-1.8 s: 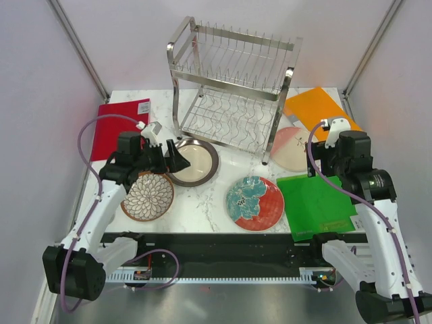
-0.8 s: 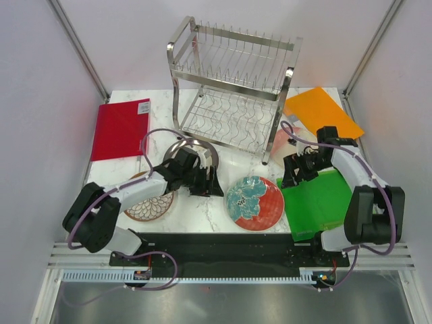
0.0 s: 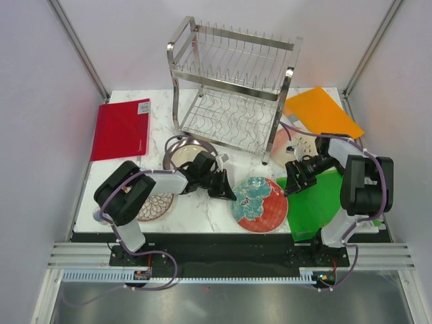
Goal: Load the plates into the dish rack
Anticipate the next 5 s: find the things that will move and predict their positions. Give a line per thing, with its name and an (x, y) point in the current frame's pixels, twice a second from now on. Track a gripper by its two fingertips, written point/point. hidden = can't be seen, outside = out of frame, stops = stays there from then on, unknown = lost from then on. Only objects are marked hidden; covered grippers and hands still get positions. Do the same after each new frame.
red and teal floral plate: (259, 205) (265, 206) (273, 199) (275, 196) (286, 180) (307, 163) (324, 139) (347, 87) (363, 35) (360, 26) (355, 34)
robot's left gripper: (235, 199)/(235, 199) (241, 196)/(241, 196) (252, 187)/(252, 187) (251, 186)/(251, 186) (235, 166)/(242, 170) (195, 124)/(203, 129) (156, 99)/(165, 101) (164, 96)/(179, 100) (164, 100)/(180, 104) (178, 89)/(180, 90) (176, 92)/(176, 92)
robot's right gripper: (284, 195)/(294, 193) (283, 195)/(291, 194) (283, 193)/(290, 192) (284, 188)/(284, 188) (297, 170)/(298, 170) (320, 161)/(321, 161) (344, 131)/(346, 131) (360, 103)/(361, 104) (388, 40)/(390, 41) (374, 40)/(376, 41) (368, 50)/(369, 50)

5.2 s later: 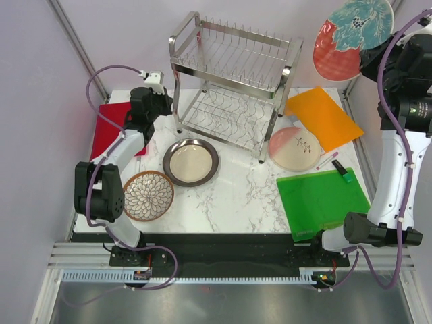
red and teal floral plate: (354, 37) (352, 39) (355, 41) (359, 42) (355, 47) (337, 39) (292, 11) (242, 8) hidden hidden hidden
two-tier metal dish rack: (234, 86) (234, 86) (234, 85) (230, 86) (228, 82) (234, 76) stops
robot's left gripper: (173, 99)/(173, 99) (172, 90)/(187, 95) (183, 92)/(186, 93) (178, 97)/(182, 98) (178, 104)/(182, 104) (186, 107)/(199, 105) (171, 110)/(190, 117) (164, 117)/(185, 124) (165, 130)/(185, 136) stops
robot's right gripper: (366, 53)/(367, 53) (365, 56)/(366, 57) (370, 57)/(371, 57) (374, 58)/(375, 59) (367, 63)/(368, 63) (363, 61)/(365, 62) (303, 20)/(305, 19) (264, 13)/(265, 13) (293, 10)/(294, 10) (291, 15)/(292, 14) (297, 19)/(298, 19)

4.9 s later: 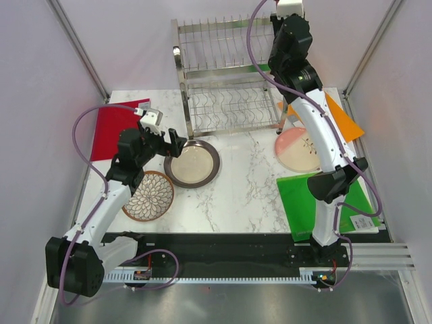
red and teal floral plate: hidden hidden (275, 16) (274, 20) (273, 20) (273, 20) hidden (279, 24) stops
robot's left gripper: (166, 132)/(185, 138) (166, 134)/(186, 140) (167, 135)/(186, 140) (167, 136)/(186, 141) (167, 136)/(186, 142) (168, 137)/(187, 142) (169, 137)/(188, 143) (169, 136)/(188, 142) (163, 137)/(183, 142) (160, 158)/(179, 160) (163, 155)/(179, 154)
robot's right gripper: (296, 17)/(298, 17) (288, 26)/(289, 26) (290, 28)/(291, 28) (287, 28)/(289, 28) (286, 28)/(287, 28) (286, 28)/(287, 28) (288, 28)/(289, 28) (289, 18)/(300, 18) (289, 23)/(325, 19) (259, 175)/(278, 169) (245, 163)/(262, 166)

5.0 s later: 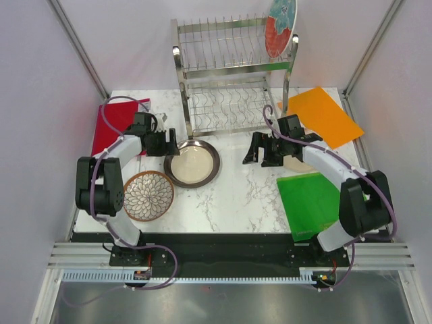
cream plate with dark rim: (192, 163) (200, 165) (209, 176) (213, 179) (225, 161) (240, 84) (276, 18) (276, 9) hidden (267, 19) (269, 20)
robot's left gripper: (163, 154)/(179, 153) (180, 158)/(182, 158) (190, 163)/(190, 163) (193, 166)/(193, 166) (182, 154)/(188, 155) (164, 149)/(175, 155) (164, 147)/(175, 152) (165, 150)/(176, 154) (167, 151)/(177, 155) (169, 153)/(179, 156) (170, 154)/(180, 156)
robot's right gripper: (244, 163)/(261, 166) (238, 161)/(253, 167) (231, 167)/(243, 173) (223, 177)/(226, 179) (241, 161)/(242, 161) (264, 85)/(264, 85) (297, 21)/(298, 21) (296, 20)/(297, 20) (289, 26)/(289, 26) (285, 28)/(285, 28) (281, 28)/(282, 28)

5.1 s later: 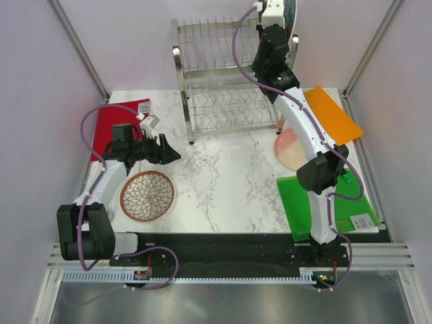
petal-patterned plate with brown rim: (147, 196) (147, 196) (147, 196) (147, 196) (147, 196) (147, 196) (149, 196) (167, 195) (179, 195) (185, 195) (200, 189)
robot's left gripper: (171, 154)/(180, 156) (171, 153)/(180, 155) (151, 152)/(165, 155) (115, 185)/(130, 185) (123, 191)/(134, 190) (119, 191)/(131, 192) (124, 198)/(133, 199) (152, 181)/(153, 182) (163, 182)/(163, 182) (167, 179)/(167, 179) (165, 174)/(167, 174)
robot's right gripper: (282, 28)/(282, 28) (277, 25)/(291, 26) (271, 40)/(296, 38) (237, 146)/(259, 134) (226, 180)/(243, 173) (218, 181)/(234, 176) (217, 181)/(233, 177) (213, 191)/(227, 189) (197, 192)/(210, 191) (187, 191)/(197, 193) (212, 191)/(214, 191)

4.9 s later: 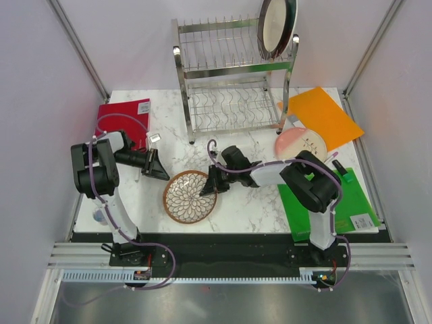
petal-patterned plate with brown rim: (190, 196) (219, 134) (233, 43) (253, 14) (269, 11) (261, 14) (257, 17) hidden hidden hidden (270, 27)
robot's left gripper: (168, 178)/(169, 178) (152, 154)/(157, 158) (155, 153)/(159, 156) (160, 156)/(165, 159) (164, 155)/(168, 157) (165, 154)/(169, 156) (166, 155)/(170, 157) (167, 155)/(171, 157) (169, 157)/(172, 158) stops
robot's right gripper: (203, 194)/(204, 194) (225, 138)/(227, 137) (263, 22)/(268, 21) (266, 23)/(271, 24) (287, 16)/(292, 17) (278, 23)/(283, 23) (273, 21)/(278, 21) (275, 18)/(280, 18) (278, 23)/(282, 23) (271, 30)/(275, 29) (270, 28)/(282, 28)

